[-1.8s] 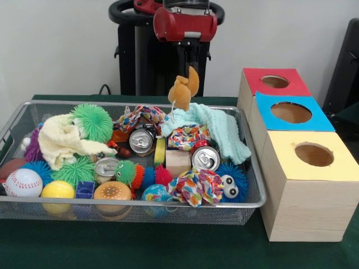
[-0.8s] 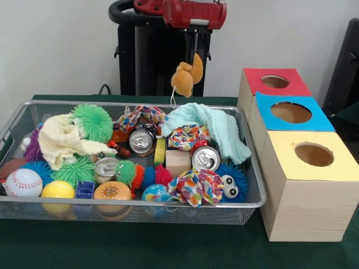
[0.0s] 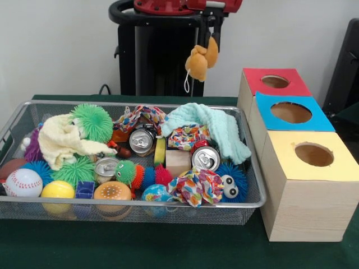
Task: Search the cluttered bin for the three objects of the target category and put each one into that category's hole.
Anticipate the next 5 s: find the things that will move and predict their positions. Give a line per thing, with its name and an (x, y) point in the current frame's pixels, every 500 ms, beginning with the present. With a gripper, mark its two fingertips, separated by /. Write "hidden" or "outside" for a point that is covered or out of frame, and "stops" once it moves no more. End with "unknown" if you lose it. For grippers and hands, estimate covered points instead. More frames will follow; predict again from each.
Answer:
tan plush squirrel: (201, 60) (223, 55) (240, 54) (257, 58) (259, 61) (258, 63) (263, 66) (264, 68) (264, 64) (274, 59) (282, 56)
gripper: (203, 54)/(203, 54) (220, 47)/(220, 47) (240, 43)/(240, 43) (261, 47)/(261, 47) (268, 52)/(268, 52) (261, 55)/(261, 55) (266, 57)/(266, 57) (270, 61)/(270, 61) (268, 58)/(268, 58) (276, 52)/(276, 52) (284, 52)/(284, 52)

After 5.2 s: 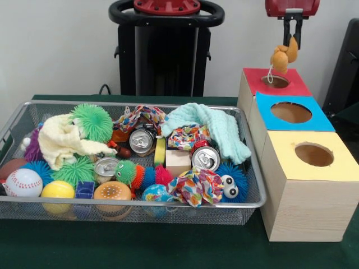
tan plush squirrel: (284, 55) (287, 55) (272, 64) (274, 72) (287, 72) (286, 73) (280, 75) (275, 76) (275, 76) (278, 78) (280, 79)
gripper: (290, 48)/(290, 48) (292, 48)/(292, 48) (277, 58)/(277, 58) (279, 65)/(279, 65) (292, 67)/(292, 67) (291, 68)/(291, 68) (284, 69)/(284, 69) (275, 71)/(275, 71) (275, 72)/(275, 72) (282, 76)/(282, 76) (282, 78)/(282, 78)

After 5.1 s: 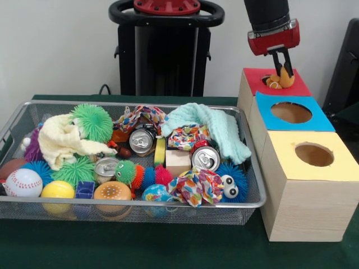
gripper: (282, 78)/(282, 78) (292, 76)/(273, 80) (289, 76)/(270, 80) (273, 72)/(254, 75) (246, 52)/(227, 53) (218, 44)/(198, 42) (185, 48)/(164, 45) (168, 53)/(147, 49) (150, 66)/(130, 62) (130, 74)/(110, 70) (112, 71)/(91, 67)

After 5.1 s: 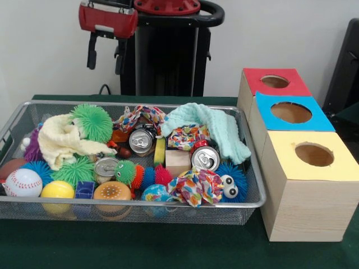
green spiky ball with eyes: (91, 124) (91, 124) (91, 124) (91, 124) (91, 124) (92, 124) (93, 123) (89, 121) (84, 121) (82, 121) (90, 125)
gripper: (111, 72)/(90, 68) (113, 86)/(92, 83) (111, 103)/(90, 100) (110, 116)/(90, 114) (112, 127)/(91, 125) (111, 133)/(90, 131) (115, 135)/(95, 134) (109, 130)/(90, 129) (89, 124)/(89, 124) (87, 123)/(87, 123) (84, 117)/(84, 117)

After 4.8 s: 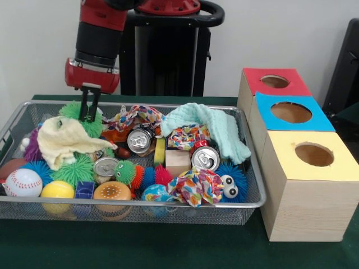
green spiky ball with eyes: (81, 122) (102, 130) (127, 137) (141, 137) (168, 138) (195, 139) (204, 138) (195, 160) (141, 173) (144, 171) (144, 171)
crumpled multicolored paper: (196, 187) (196, 187) (196, 187) (196, 187) (196, 187) (196, 187) (196, 187) (194, 190) (163, 182) stops
gripper: (83, 120)/(83, 120) (94, 114)/(94, 114) (118, 118)/(118, 118) (140, 121)/(140, 121) (168, 122)/(168, 122) (192, 119)/(192, 119) (203, 118)/(203, 118) (211, 117)/(191, 119) (207, 115)/(184, 117) (154, 107)/(131, 106) (108, 99)/(85, 96)

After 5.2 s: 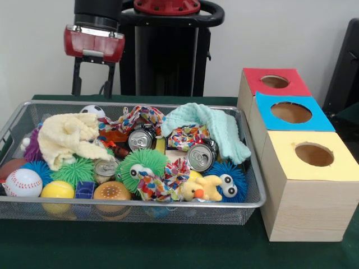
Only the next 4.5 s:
green spiky ball with eyes: (144, 171) (144, 171) (144, 171) (144, 171) (144, 171) (144, 171) (148, 171) (153, 170) stops
pale yellow cloth: (70, 139) (70, 139) (70, 139) (70, 139) (70, 140) (70, 140) (70, 140) (75, 141) (85, 143) (106, 152)
gripper: (97, 98)/(74, 94) (76, 98)/(53, 94) (54, 108)/(32, 104) (63, 121)/(41, 118) (77, 134)/(55, 132) (84, 140)/(64, 138) (80, 141)/(80, 141) (83, 141)/(83, 141) (109, 139)/(109, 139) (145, 126)/(145, 126)

